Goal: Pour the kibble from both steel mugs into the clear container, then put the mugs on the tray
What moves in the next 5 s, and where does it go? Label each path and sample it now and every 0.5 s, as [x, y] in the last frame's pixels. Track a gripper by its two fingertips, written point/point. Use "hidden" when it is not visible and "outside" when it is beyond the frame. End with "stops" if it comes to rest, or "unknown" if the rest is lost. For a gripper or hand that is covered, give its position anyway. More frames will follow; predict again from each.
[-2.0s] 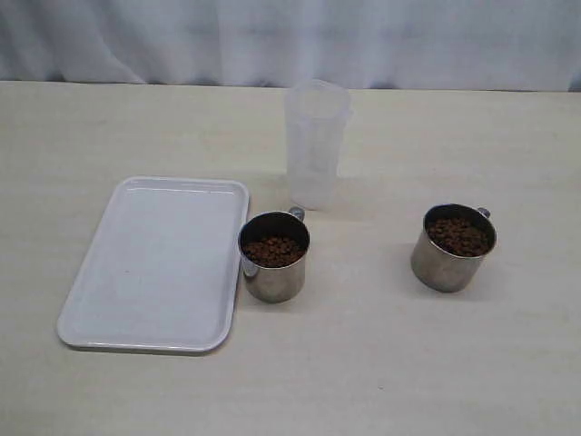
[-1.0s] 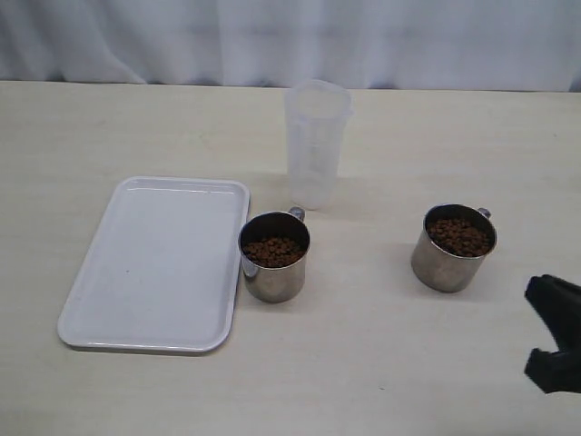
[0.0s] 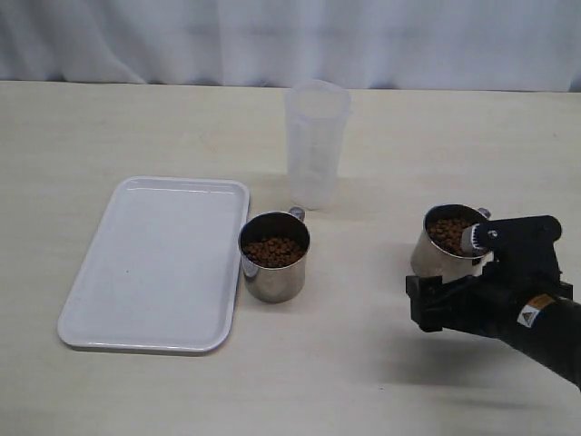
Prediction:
steel mug: [452, 248] [448, 245] [453, 242] [452, 240] [453, 228] [470, 181] [490, 144] [488, 142] [502, 125] [491, 80] [450, 47]
right gripper: [410, 281]/[490, 268] [417, 260]/[488, 249] [416, 257]/[487, 244] [414, 242]/[486, 236] [418, 234]/[487, 226] [433, 190]/[505, 181] [447, 158]/[529, 148] [444, 158]/[527, 148] [458, 142]/[540, 129] [448, 97]/[527, 84] [412, 64]/[484, 46]

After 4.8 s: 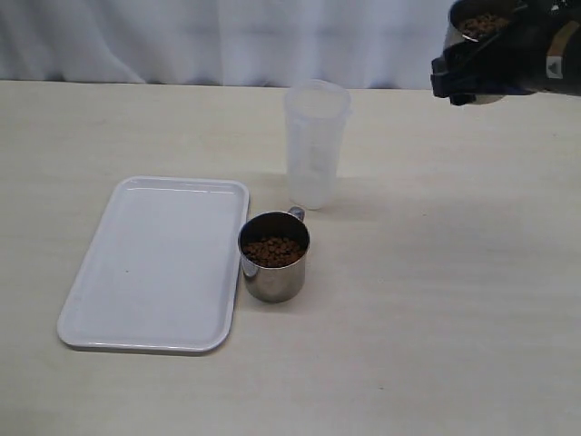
steel mug: [479, 48] [407, 45] [390, 46] [374, 47] [368, 49] [367, 47] [361, 44] [361, 43] stops
right gripper: [439, 65]/[516, 52] [372, 62]/[436, 36] [360, 68]/[413, 30] [347, 75]/[390, 24] [348, 82]/[381, 21] [351, 86]/[375, 16] [352, 87]/[365, 11] [354, 87]/[362, 10] [355, 87]/[360, 9] [358, 86]/[354, 8] [359, 86]/[352, 8]

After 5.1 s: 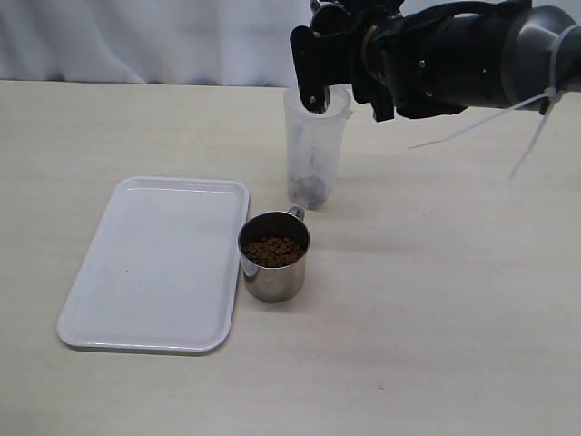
right gripper: [360, 86]/[351, 8] [361, 86]/[348, 8] [363, 85]/[344, 8] [365, 84]/[340, 8] [365, 82]/[335, 8] [366, 80]/[331, 8] [367, 80]/[330, 9] [368, 79]/[329, 9] [367, 77]/[323, 9] stops

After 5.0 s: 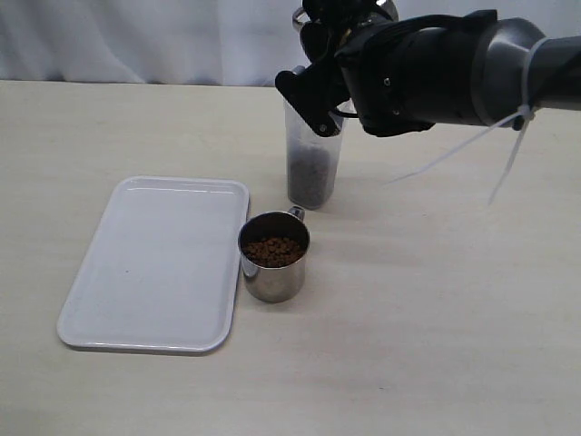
steel mug: [347, 40] [334, 38] [335, 38] [340, 38] [341, 38] [349, 37] [347, 38] [345, 43] [364, 25] [392, 79] [425, 181]
right gripper: [367, 77]/[323, 9] [355, 75]/[309, 8] [359, 72]/[308, 8] [366, 70]/[310, 9] [369, 68]/[309, 10] [378, 65]/[314, 11] [377, 65]/[312, 13] [375, 69]/[310, 18] [372, 62]/[355, 5] [383, 117]/[395, 63] [405, 215]/[434, 168]

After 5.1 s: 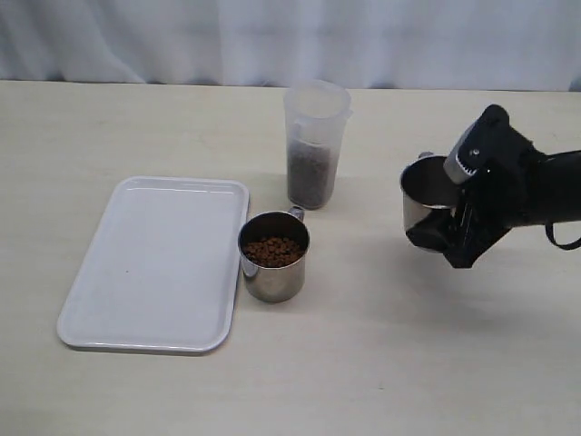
steel mug: [432, 202] [405, 236] [405, 243] stops
right gripper: [409, 234]/[441, 189] [381, 264]/[416, 223] [374, 253]/[418, 207] outside outside outside outside outside outside outside outside

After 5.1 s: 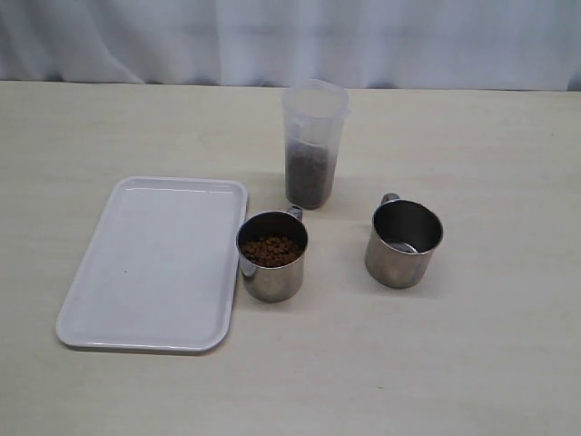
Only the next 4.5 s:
steel mug: [273, 256] [273, 256] [273, 256] [274, 255] [275, 253] [277, 248] [280, 243] [278, 235] [256, 229] [242, 204]
left gripper: outside [11, 310]/[6, 299] [143, 258]/[140, 246] [219, 258]/[214, 225] [266, 277]/[259, 218] [287, 280]/[276, 219] [296, 275]/[285, 217] [295, 266]/[284, 212] [270, 261]/[261, 204] [257, 235]/[247, 177]

